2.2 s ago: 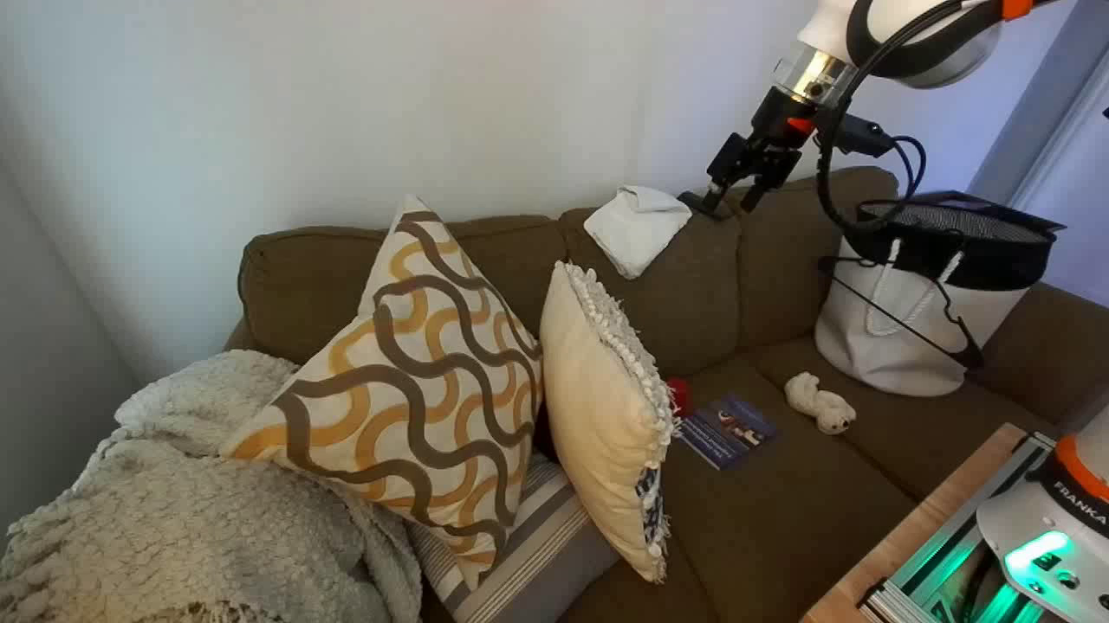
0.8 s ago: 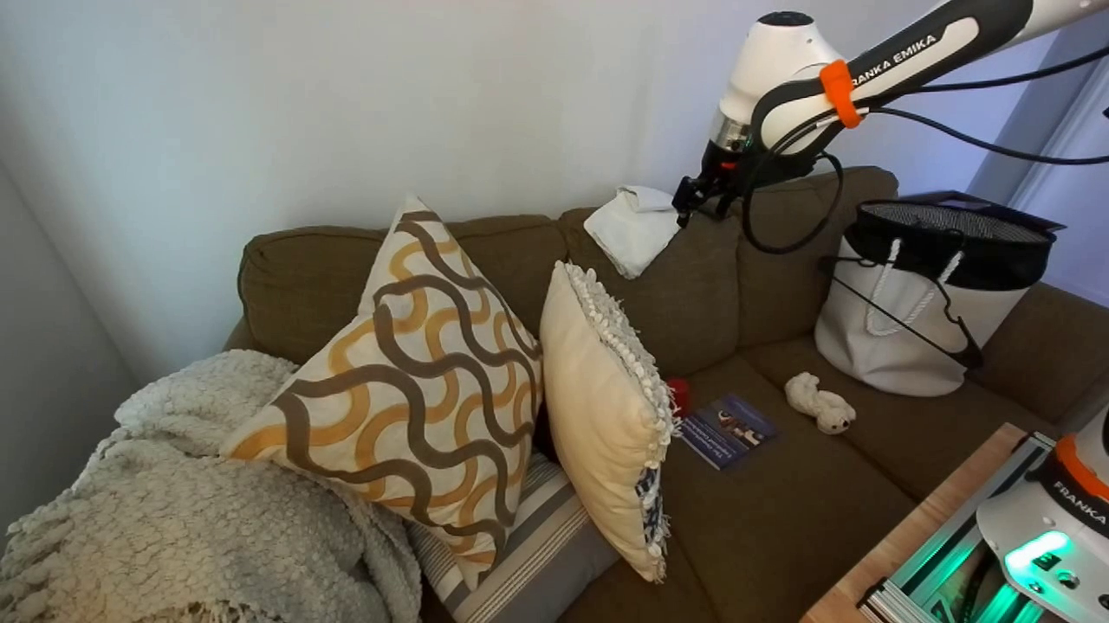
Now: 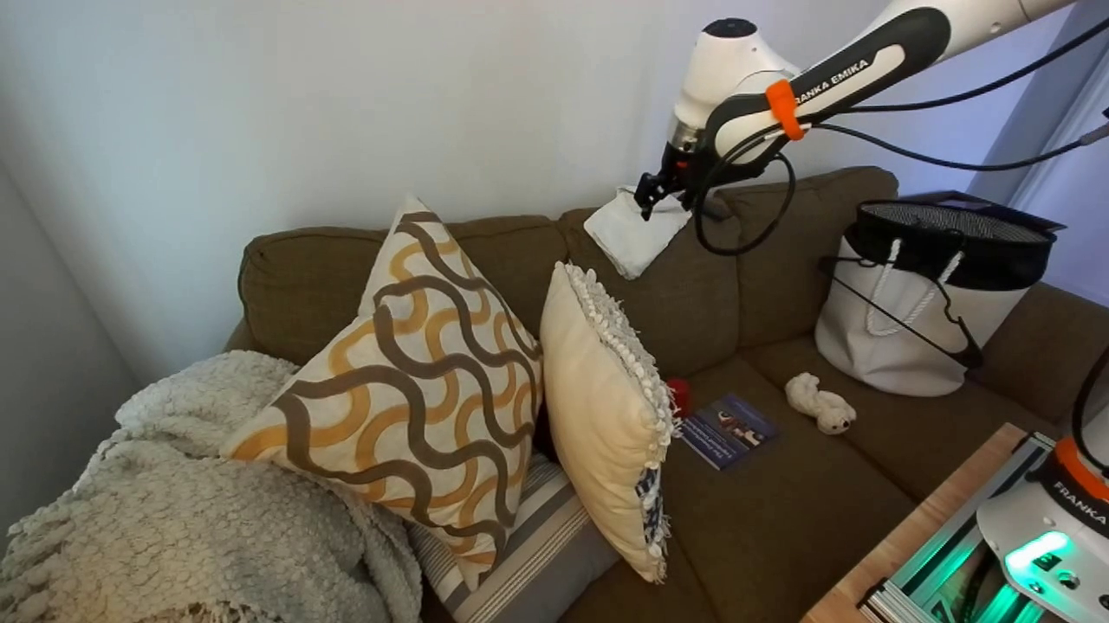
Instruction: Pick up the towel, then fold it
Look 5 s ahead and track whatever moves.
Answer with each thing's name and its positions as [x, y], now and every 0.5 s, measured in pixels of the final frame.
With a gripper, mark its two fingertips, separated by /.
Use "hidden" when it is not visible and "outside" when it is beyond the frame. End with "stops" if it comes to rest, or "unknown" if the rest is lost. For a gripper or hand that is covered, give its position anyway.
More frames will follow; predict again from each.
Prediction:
white towel: [636, 228] [636, 228] [636, 228] [636, 228] [636, 228] [636, 228] [636, 228] [637, 228] [641, 225] [661, 214] [693, 286]
gripper: [686, 206]/[649, 216] [658, 235]/[623, 251] [665, 238]/[633, 257] [657, 219]/[624, 237] [634, 220]/[603, 241] [624, 230]/[597, 254] [634, 238]/[612, 262] [629, 241]/[620, 250] [621, 228]/[619, 230] [652, 207]/[649, 208] [718, 251]/[715, 253]

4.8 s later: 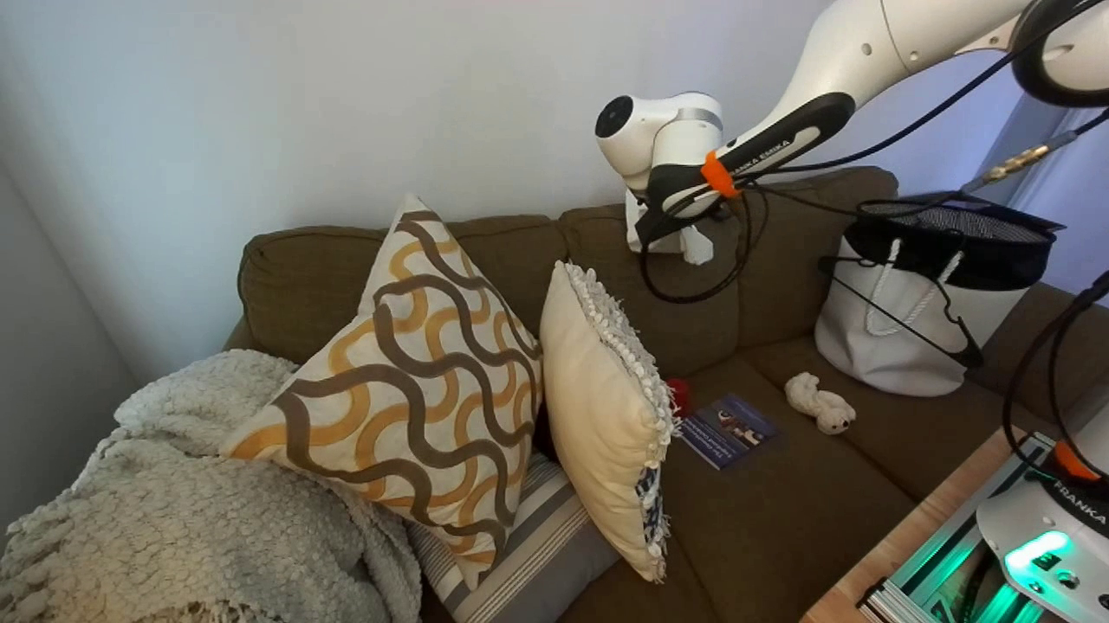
white towel: [671, 225] [726, 378] [715, 353] [736, 393] [792, 448] [831, 451] [834, 438] [831, 390] [846, 367] [856, 350] [859, 334]
gripper: [689, 228]/[687, 229] [743, 281]/[740, 282] [746, 280]/[743, 281] [775, 328]/[772, 329] [867, 393]/[864, 395] [914, 395]/[911, 396] [904, 367]/[901, 367] [879, 318]/[876, 318] [902, 294]/[899, 294] [908, 277]/[905, 277] [911, 259]/[908, 259]

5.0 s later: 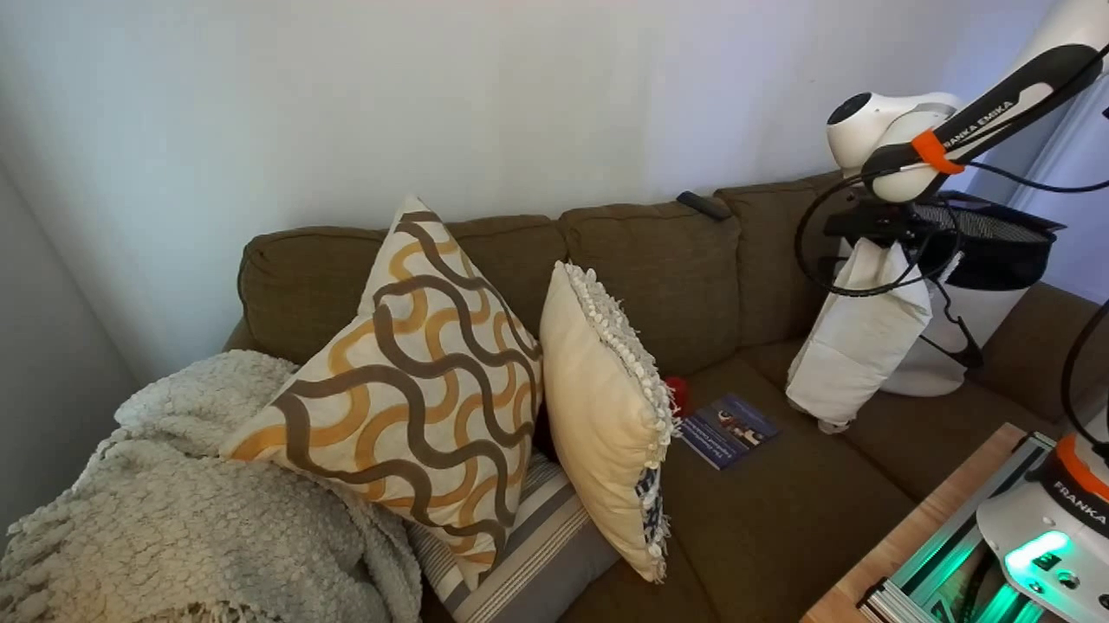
white towel: [859, 334] [854, 334] [812, 337] [750, 342] [706, 347] [709, 353] [712, 358] [727, 351] [744, 343] [761, 335] [740, 388]
gripper: [911, 259]/[908, 259] [911, 261]/[908, 261] [827, 256]/[824, 256] [736, 291]/[733, 291] [728, 296]/[725, 296] [725, 300]/[723, 301] [736, 324]/[733, 324] [802, 259]/[800, 259] [834, 194]/[832, 193] [795, 275]/[793, 275] [746, 373]/[744, 373]

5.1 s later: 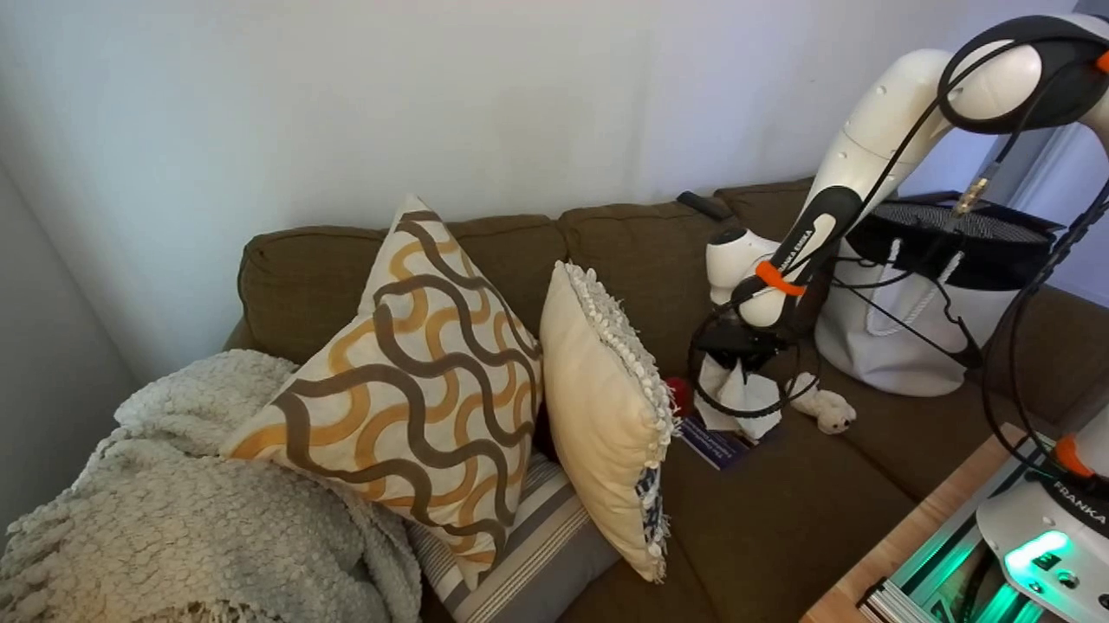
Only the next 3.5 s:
gripper: [744, 381]/[741, 381] [733, 400]/[730, 401] [703, 417]/[700, 418] [738, 393]/[735, 393] [738, 385]/[735, 385] [736, 382]/[734, 383] [754, 383]/[752, 384] [754, 373]/[746, 374]

